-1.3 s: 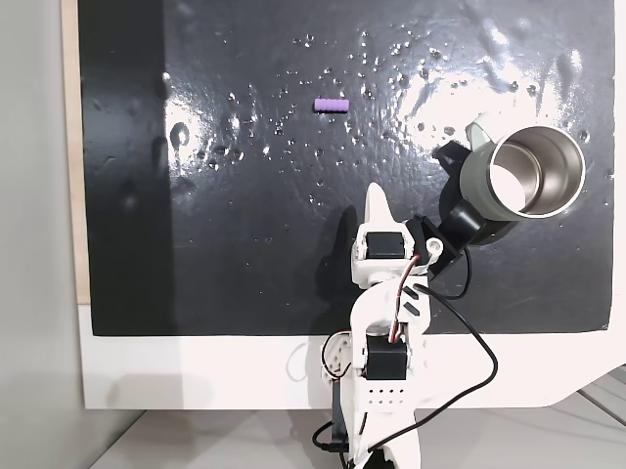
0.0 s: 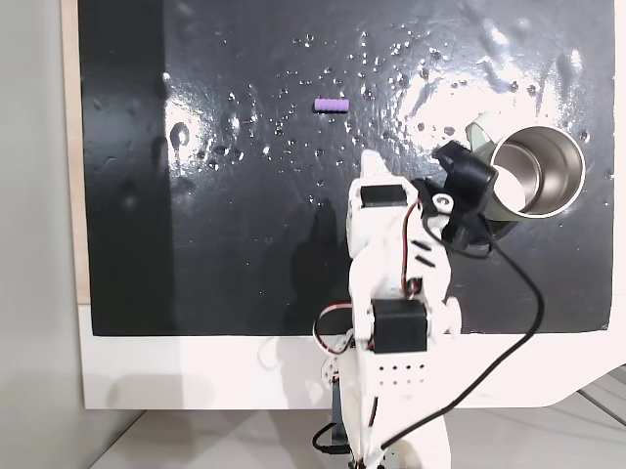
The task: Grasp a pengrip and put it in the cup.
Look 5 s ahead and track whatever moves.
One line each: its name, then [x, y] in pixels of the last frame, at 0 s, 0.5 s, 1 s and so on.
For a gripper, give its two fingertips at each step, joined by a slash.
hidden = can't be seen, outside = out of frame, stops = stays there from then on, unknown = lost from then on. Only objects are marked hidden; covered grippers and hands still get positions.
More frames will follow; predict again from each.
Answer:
purple pengrip: [332, 106] hidden hidden hidden hidden hidden hidden hidden [488, 124] [555, 155] [555, 154]
gripper: [371, 154]/[371, 166] [370, 127]/[363, 181] [341, 108]/[341, 160] [336, 115]/[337, 162] [338, 115]/[340, 154] [338, 112]/[338, 116] [340, 91]/[340, 93] [376, 59]/[376, 61] [516, 118]/[516, 120] [577, 151]/[576, 153] [578, 152]/[548, 224]

